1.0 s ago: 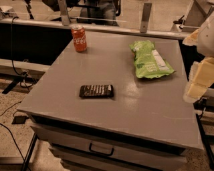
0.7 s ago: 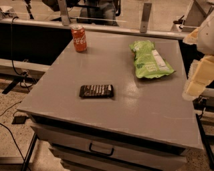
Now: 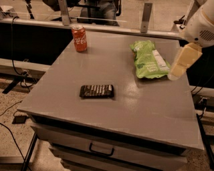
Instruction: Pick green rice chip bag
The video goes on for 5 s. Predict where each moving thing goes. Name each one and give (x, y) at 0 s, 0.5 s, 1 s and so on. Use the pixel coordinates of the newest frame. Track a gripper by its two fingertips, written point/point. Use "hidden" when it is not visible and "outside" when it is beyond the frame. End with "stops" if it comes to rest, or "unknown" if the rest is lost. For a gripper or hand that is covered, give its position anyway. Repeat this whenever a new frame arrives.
green rice chip bag: (150, 60) (150, 60) (150, 60) (150, 61) (150, 61) (150, 61) (150, 61) (151, 62) (155, 62) (158, 58) (157, 53)
robot gripper: (172, 78)/(176, 61) (162, 73)/(166, 58) (152, 68)/(157, 56) (144, 66)/(149, 55) (141, 68)/(147, 58) (139, 71)/(145, 60) (139, 71)/(143, 63) (143, 67)/(145, 64) (149, 63)/(150, 61) (152, 59)/(153, 57) (152, 54)/(153, 52)

